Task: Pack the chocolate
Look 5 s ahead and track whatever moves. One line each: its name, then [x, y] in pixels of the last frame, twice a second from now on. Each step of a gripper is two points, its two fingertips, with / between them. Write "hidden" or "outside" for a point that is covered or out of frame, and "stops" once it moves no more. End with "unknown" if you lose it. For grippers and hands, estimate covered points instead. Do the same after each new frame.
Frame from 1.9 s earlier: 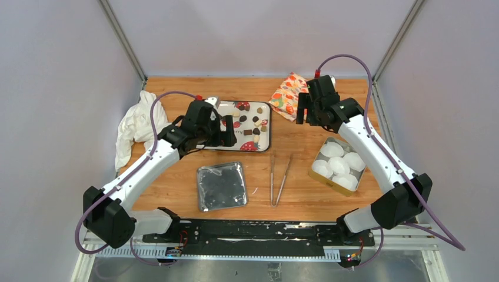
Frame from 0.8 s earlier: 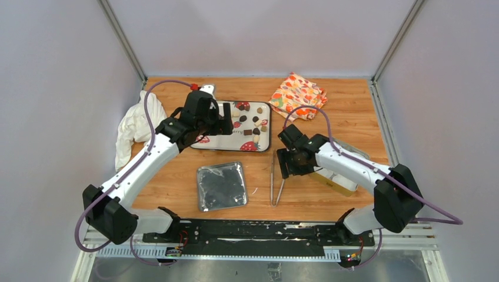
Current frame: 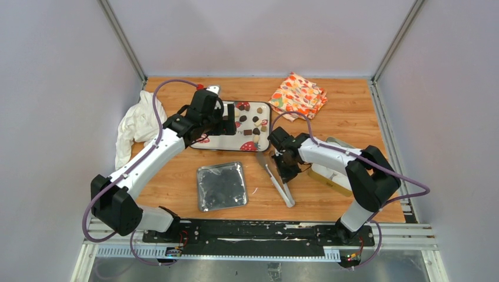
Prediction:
metal tongs: [278, 180] [289, 167] [293, 162] [294, 161] [294, 161] [294, 161] [294, 161] [294, 161] [294, 160] [293, 158] [291, 150]
robot's left gripper: [213, 127]/[235, 127] [213, 126]/[236, 126] [214, 126]/[237, 126] [216, 124]/[238, 125] [218, 126]/[240, 126] [219, 125]/[241, 125] [220, 126]/[242, 125] [220, 126]/[242, 125] [220, 126]/[242, 125] [207, 118]/[229, 115] [183, 114]/[204, 108]
robot's right gripper: [284, 181]/[284, 181] [295, 166]/[295, 166] [301, 161]/[303, 161] [289, 147]/[302, 145] [290, 158]/[307, 152] [287, 165]/[303, 159] [288, 167]/[301, 162] [287, 164]/[300, 160] [289, 161]/[295, 159] [293, 161]/[294, 161] [285, 141]/[286, 141]

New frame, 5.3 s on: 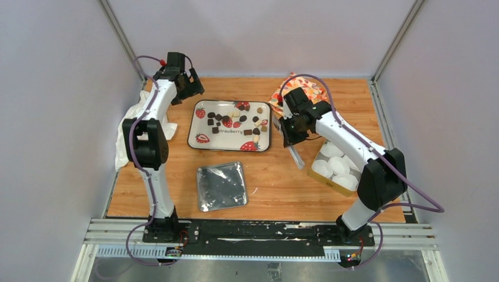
metal tongs: [289, 145] [290, 146] [290, 146] [290, 146] [291, 147] [293, 156] [291, 160] stops
strawberry-print tray: [230, 125] [230, 125] [230, 125] [233, 127] [241, 131] [247, 135] stops
white chocolate piece: [256, 139] [256, 139] [256, 139] [259, 141] [267, 144] [274, 147] [274, 147] [274, 147] hidden hidden hidden
caramel-brown chocolate piece: [264, 129] [264, 129] [264, 129] [268, 130] [275, 134] [281, 137] hidden hidden hidden hidden hidden
dark chocolate piece: [257, 132] [257, 132] [257, 132] [260, 133] [268, 137] [274, 140] [274, 140] [274, 140] hidden hidden hidden
robot's left gripper: [182, 102]/[200, 93] [189, 99]/[205, 88] [195, 101]/[211, 92] [197, 104]/[213, 96] [208, 108]/[225, 102] [208, 116]/[225, 110] [196, 101]/[216, 96] [192, 114]/[213, 110] stops
robot's right gripper: [286, 145]/[288, 145] [287, 148]/[289, 148] [286, 148]/[289, 148] [287, 148]/[289, 148] [287, 149]/[289, 149] [290, 162]/[293, 161] [289, 165]/[294, 163] [284, 165]/[290, 163] stops

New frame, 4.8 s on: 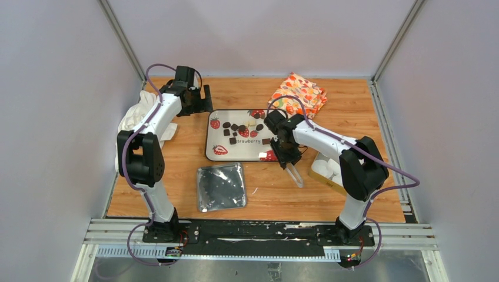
metal tongs: [288, 163] [290, 161] [294, 155] [325, 165] [334, 169] [335, 168] [335, 167] [336, 163] [337, 150] [302, 147] [297, 151]
robot's right gripper: [285, 168]/[292, 165] [285, 165]/[292, 163] [289, 158]/[296, 155] [323, 160]/[331, 160] [329, 172]/[337, 173] [330, 170]/[338, 171] [331, 169]/[339, 170] [330, 169]/[339, 170] [332, 154]/[339, 155] [298, 149]/[303, 148] [294, 156]/[299, 155]

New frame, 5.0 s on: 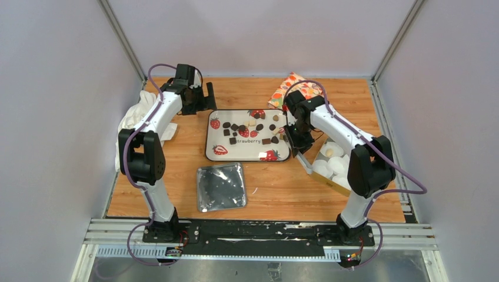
metal tongs: [296, 151] [293, 150] [292, 152] [290, 149] [289, 146] [290, 142] [289, 141] [292, 138] [317, 162] [325, 189] [327, 192]
robot's right gripper: [294, 156]/[299, 155] [291, 156]/[297, 154] [289, 157]/[296, 155] [290, 156]/[297, 155] [286, 152]/[294, 150] [287, 149]/[296, 146] [286, 146]/[292, 144] [287, 142]/[293, 140] [314, 165]/[322, 164] [322, 189]/[330, 189] [323, 191]/[331, 191]

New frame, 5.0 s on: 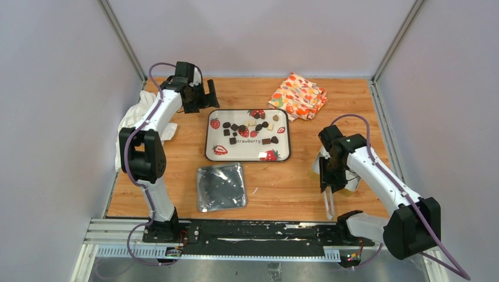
metal tongs: [327, 192] [327, 192] [322, 179] [316, 163] [302, 151] [289, 159] [289, 156] [290, 155] [290, 154] [291, 153] [296, 149]
robot's right gripper: [323, 191]/[331, 191] [323, 191]/[331, 191] [323, 190]/[331, 191] [325, 185]/[327, 185] [295, 154]/[298, 154] [286, 165]/[292, 163] [286, 162]/[293, 159] [288, 160]/[297, 156] [287, 158]/[295, 154] [287, 157]/[294, 154] [292, 151]/[299, 148]

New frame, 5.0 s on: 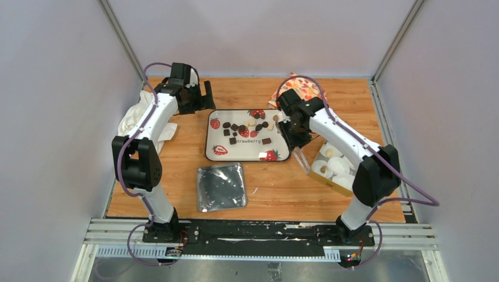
metal tongs: [294, 148] [325, 169] [336, 183] [336, 185] [336, 184] [335, 184] [334, 183] [331, 180] [301, 160] [285, 163] [284, 162]
robot's right gripper: [291, 150]/[298, 148] [321, 167]/[330, 167] [334, 182]/[342, 184] [334, 184]/[342, 186] [331, 183]/[339, 185] [331, 183]/[340, 185] [330, 183]/[340, 185] [331, 180]/[339, 182] [300, 160]/[306, 159] [284, 170]/[289, 168] [282, 167]/[290, 163]

